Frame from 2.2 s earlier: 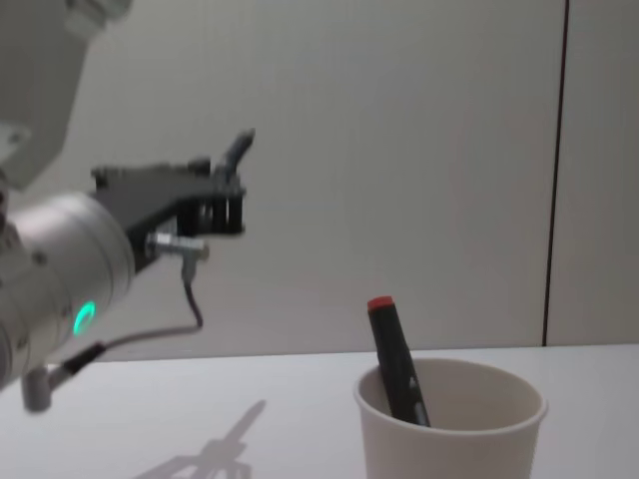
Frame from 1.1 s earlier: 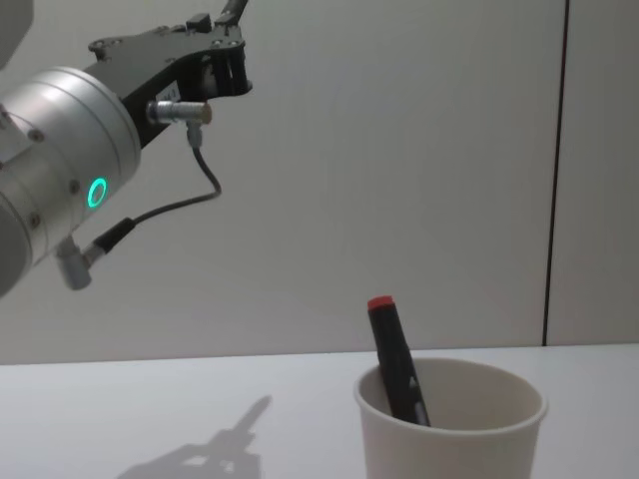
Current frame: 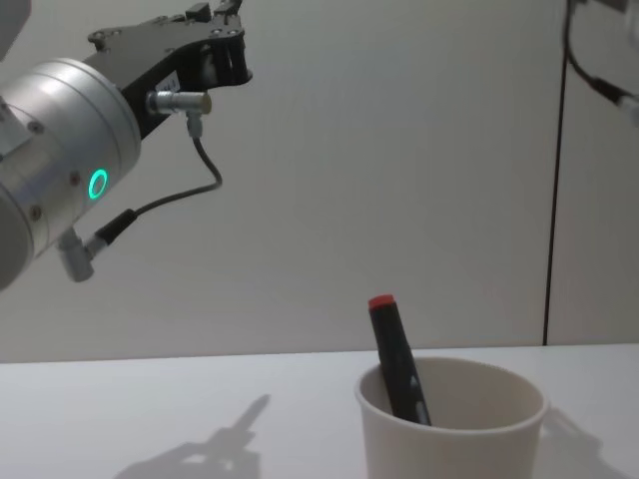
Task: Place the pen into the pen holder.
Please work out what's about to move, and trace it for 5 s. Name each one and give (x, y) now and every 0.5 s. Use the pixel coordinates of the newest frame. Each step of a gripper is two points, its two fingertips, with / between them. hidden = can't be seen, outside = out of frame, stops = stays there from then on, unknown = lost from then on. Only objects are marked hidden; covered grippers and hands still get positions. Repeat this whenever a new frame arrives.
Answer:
right gripper: (504, 0)/(579, 0) (465, 0)/(531, 0) (426, 0)/(483, 0) (383, 0)/(430, 0) (329, 3)/(363, 0) (292, 19)/(317, 0) (264, 36)/(283, 0) (249, 43)/(263, 0) (240, 38)/(251, 0) (231, 30)/(241, 0) (225, 23)/(233, 0)

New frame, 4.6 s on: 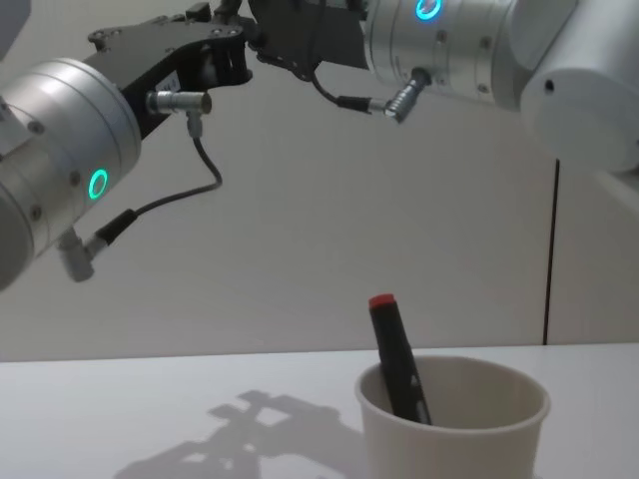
black ballpoint pen: (212, 34) (212, 41) (212, 48) (216, 47) (224, 36) hidden hidden hidden (440, 29) (452, 98) (447, 113)
left gripper: (201, 15)/(225, 19) (201, 15)/(225, 19) (201, 15)/(225, 19) (197, 15)/(230, 18) (187, 14)/(242, 16) (164, 15)/(272, 13) (127, 9)/(246, 8) (80, 0)/(203, 0) outside outside outside
right gripper: (230, 29)/(239, 0) (224, 21)/(232, 0) (218, 14)/(226, 0) (218, 6)/(225, 0) (226, 0)/(233, 0) (300, 0)/(310, 0) outside outside (429, 9)/(450, 8) (419, 32)/(444, 28) (409, 52)/(435, 50)

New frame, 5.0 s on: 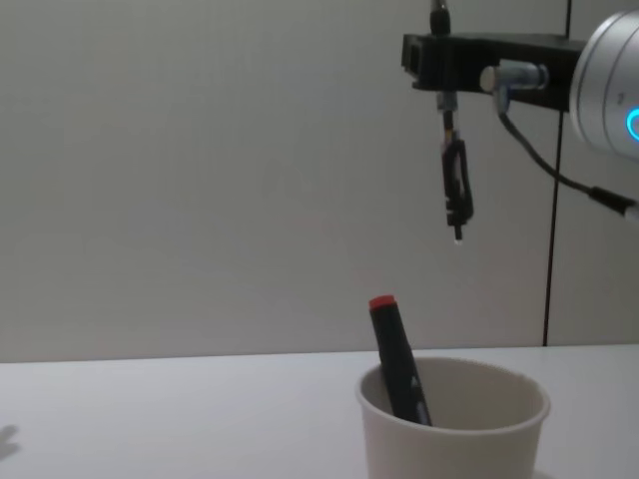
black ballpoint pen: (447, 113) (434, 78) (472, 128) (482, 103) (482, 149) (475, 194) (450, 357) (447, 411) stops
right gripper: (409, 52)/(435, 50) (387, 4)/(417, 0) (409, 48)/(442, 43) (415, 23)/(451, 18) (416, 73)/(450, 66) (413, 119)/(446, 111) (395, 145)/(450, 131) (369, 153)/(472, 127) (426, 61)/(553, 30) (563, 13)/(617, 2) outside

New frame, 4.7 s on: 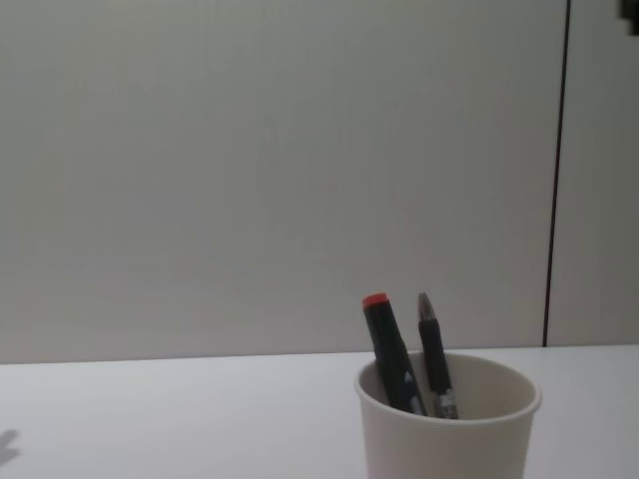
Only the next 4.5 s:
right gripper: (624, 0)/(637, 0) outside outside outside outside outside outside outside outside (553, 265)/(637, 251)

